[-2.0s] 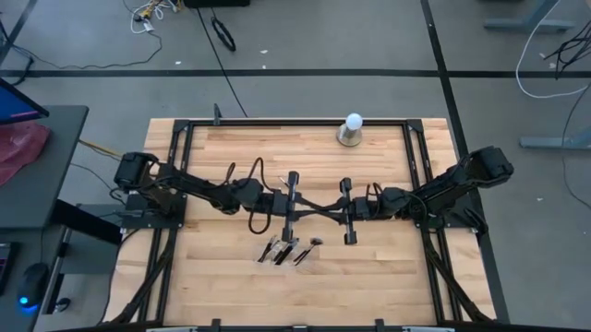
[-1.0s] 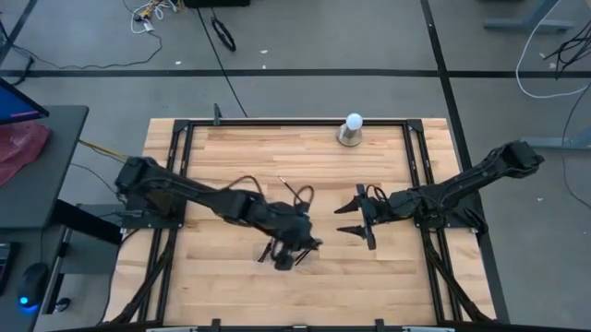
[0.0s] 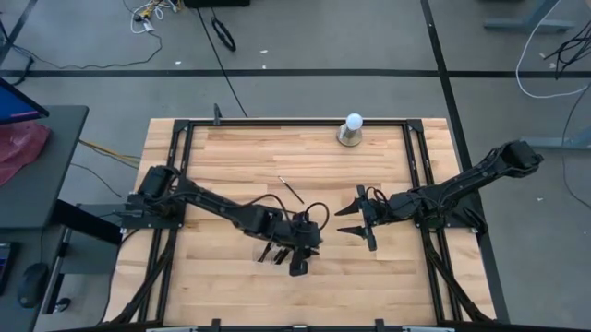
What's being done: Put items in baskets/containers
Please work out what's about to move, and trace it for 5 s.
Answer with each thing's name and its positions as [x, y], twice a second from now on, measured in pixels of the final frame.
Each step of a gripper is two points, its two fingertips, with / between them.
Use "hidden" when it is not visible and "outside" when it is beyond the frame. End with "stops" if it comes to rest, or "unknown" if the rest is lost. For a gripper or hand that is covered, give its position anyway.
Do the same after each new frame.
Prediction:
thin black makeup brush: [291, 190] [291, 190] [291, 190] [291, 190] [293, 190] [295, 196] [297, 207] [299, 218] [300, 224] [298, 228] [283, 238]
robot's left gripper: [318, 248]/[318, 253] [309, 230]/[308, 245] [271, 188]/[274, 198] [262, 183]/[267, 191] [262, 186]/[267, 195] [262, 187]/[267, 196] [280, 198]/[283, 208] [300, 212]/[299, 225] [302, 224]/[300, 235] [301, 228]/[301, 230] [290, 233]/[290, 235]
robot's right gripper: [337, 230]/[335, 215] [335, 227]/[334, 213] [323, 198]/[328, 187] [296, 190]/[300, 180] [294, 195]/[297, 188] [310, 191]/[310, 191] [315, 197]/[315, 197] [305, 222]/[305, 222] [303, 225]/[303, 224] [303, 227]/[302, 224] [314, 215]/[315, 201]

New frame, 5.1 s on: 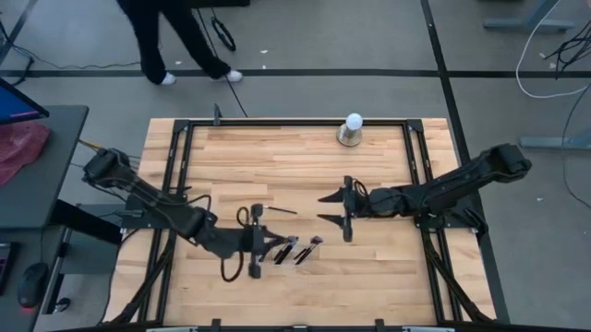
thin black makeup brush: [280, 241] [264, 254] [264, 248] stops
thin black makeup brush: [277, 209] [277, 209] [277, 209] [277, 209] [277, 209] [277, 209] [276, 209] [274, 209] [277, 206] [294, 194] [304, 196]
robot's left gripper: [288, 239]/[288, 241] [265, 257]/[265, 259] [269, 246]/[269, 248] [269, 242]/[269, 246] [271, 231]/[269, 244] [251, 201]/[253, 214] [253, 192]/[257, 202] [247, 186]/[253, 194] [248, 186]/[253, 194] [252, 192]/[256, 202] [276, 199]/[280, 212]
robot's right gripper: [318, 215]/[319, 201] [318, 220]/[319, 205] [318, 220]/[319, 205] [318, 220]/[319, 205] [317, 219]/[317, 205] [308, 207]/[311, 195] [298, 205]/[300, 194] [282, 212]/[283, 201] [286, 208]/[285, 202] [298, 195]/[298, 195] [314, 200]/[314, 199]

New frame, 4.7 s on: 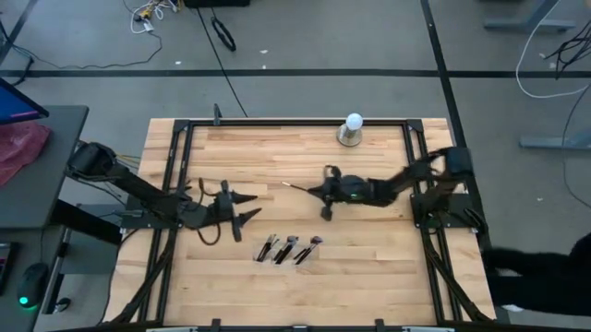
thin black makeup brush: [301, 189] [306, 201] [311, 213] [314, 219] [313, 234] [305, 241] [293, 245] [297, 251] stops
robot's left gripper: [258, 197]/[261, 208] [290, 200]/[293, 213] [305, 211]/[305, 226] [305, 217]/[305, 218] [310, 228]/[310, 230] [300, 236]/[300, 238] [285, 237]/[285, 239] [291, 243]/[289, 246] [296, 228]/[291, 239] [281, 247]/[280, 249] [284, 246]/[283, 246]
robot's right gripper: [309, 192]/[309, 192] [317, 212]/[317, 211] [320, 218]/[320, 218] [319, 219]/[319, 218] [329, 222]/[327, 212] [338, 232]/[335, 221] stops

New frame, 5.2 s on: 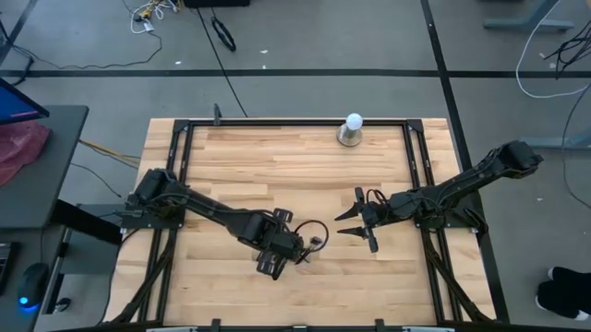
robot's left gripper: [285, 244]/[284, 244] [291, 233]/[291, 233] [297, 222]/[296, 223] [292, 236]/[292, 236] [312, 241]/[312, 241] [302, 224]/[302, 224] [265, 193]/[265, 194] [252, 187]/[253, 188] [255, 181]/[255, 182] [246, 173]/[246, 174] [229, 172]/[230, 173]
robot's right gripper: [337, 231]/[335, 220] [337, 231]/[335, 220] [337, 231]/[335, 220] [337, 231]/[335, 220] [337, 231]/[335, 220] [336, 233]/[333, 222] [335, 211]/[335, 203] [366, 190]/[366, 189] [369, 189]/[369, 188] [368, 186]/[368, 185] [365, 193]/[365, 192]

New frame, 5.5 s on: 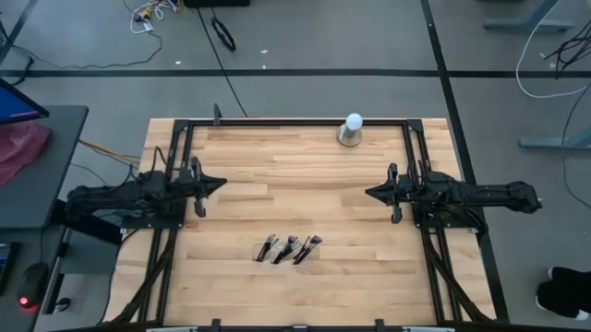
robot's left gripper: [227, 180]/[227, 180] [232, 194]/[232, 194] stops

